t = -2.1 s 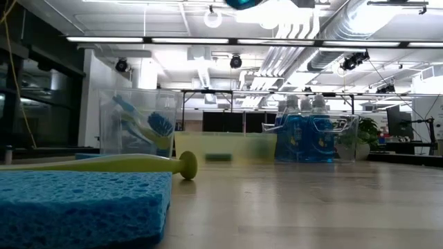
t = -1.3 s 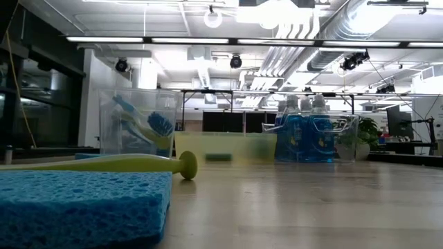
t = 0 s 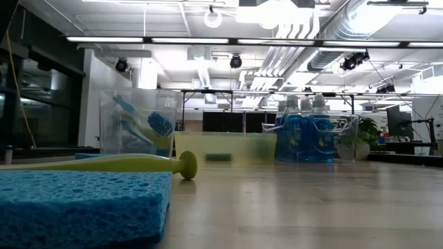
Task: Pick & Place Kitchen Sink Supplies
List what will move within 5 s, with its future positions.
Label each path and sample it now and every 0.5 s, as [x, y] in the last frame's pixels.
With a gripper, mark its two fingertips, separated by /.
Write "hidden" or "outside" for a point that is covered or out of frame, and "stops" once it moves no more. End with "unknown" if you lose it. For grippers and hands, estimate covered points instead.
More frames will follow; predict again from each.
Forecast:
blue dish soap bottle: hidden [370, 130] [432, 161] stops
robot's left gripper: outside outside outside outside [369, 8]/outside [362, 42]/outside outside outside outside outside outside

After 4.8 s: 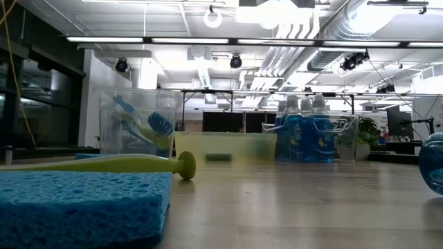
blue dish soap bottle: [435, 163] [433, 163] [429, 164] [425, 164] [417, 164] [405, 165] [395, 165] [392, 162] [386, 88] [360, 35] [354, 63]
robot's right gripper: outside outside outside outside outside outside outside outside outside [382, 21]/[390, 46] [372, 61]/[381, 73]

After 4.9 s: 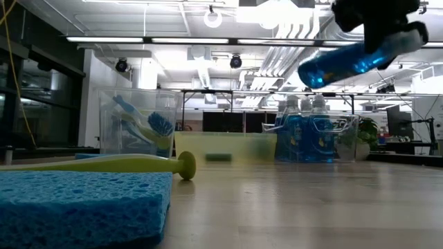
blue dish soap bottle: [356, 59] [342, 75] [335, 78] [328, 82] [324, 92] [321, 106] [313, 115] [310, 124] [315, 128] stops
robot's right gripper: [371, 54]/[381, 67] [360, 73]/[365, 83] [354, 85]/[349, 84] [347, 77]/[333, 68] [338, 75]/[323, 70] [334, 83]/[318, 81] [323, 92]/[307, 90] [321, 102]/[305, 100] [324, 107]/[308, 106] [327, 109]/[307, 106] [328, 105]/[307, 101]

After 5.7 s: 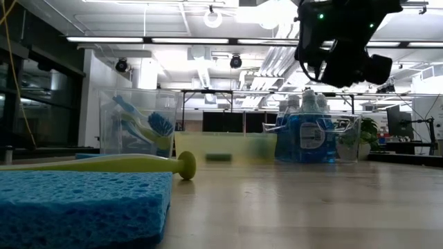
robot's left gripper: outside outside outside outside outside outside outside [107, 35]/outside [89, 88]/[95, 54] [54, 143]/[50, 119] outside
robot's right gripper: [337, 85]/[317, 79] [341, 64]/[325, 53] [339, 49]/[334, 32] [328, 25]/[335, 15] [316, 2]/[320, 12] outside/[318, 7] outside/[319, 12] [315, 5]/[312, 23] [310, 18]/[308, 34] stops

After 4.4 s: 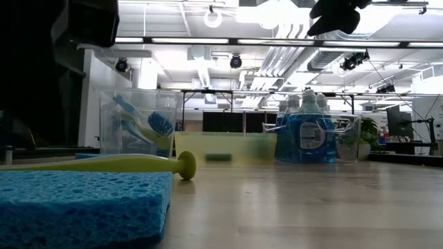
green dish brush: [97, 166] [97, 166] [97, 166] [97, 166] [97, 166] [97, 162] [97, 82] [201, 20] [227, 3] [236, 5] [204, 8]
robot's left gripper: [67, 131]/[68, 105] [17, 154]/[1, 129] outside outside outside outside [87, 93]/[87, 91] [212, 29]/[216, 27] outside outside outside
robot's right gripper: [309, 19]/[308, 35] [310, 19]/[308, 35] [313, 22]/[311, 38] [316, 27]/[314, 42] [317, 28]/[314, 43] [320, 24]/[315, 41] [309, 10]/[306, 29] outside outside outside outside

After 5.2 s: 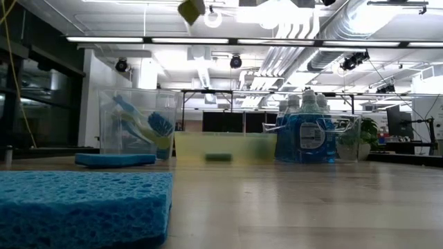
green dish brush: [192, 9] [150, 47] [150, 91] [157, 109] [161, 115] stops
robot's left gripper: outside [155, 46]/[157, 44] [153, 90]/[157, 87] [156, 102]/[163, 98] [164, 90]/[174, 82] [185, 36]/[189, 31] outside outside outside [159, 18]/[159, 16] [99, 105]/[109, 95]
robot's right gripper: outside outside outside outside outside/[291, 7] outside/[287, 4] outside outside outside outside outside

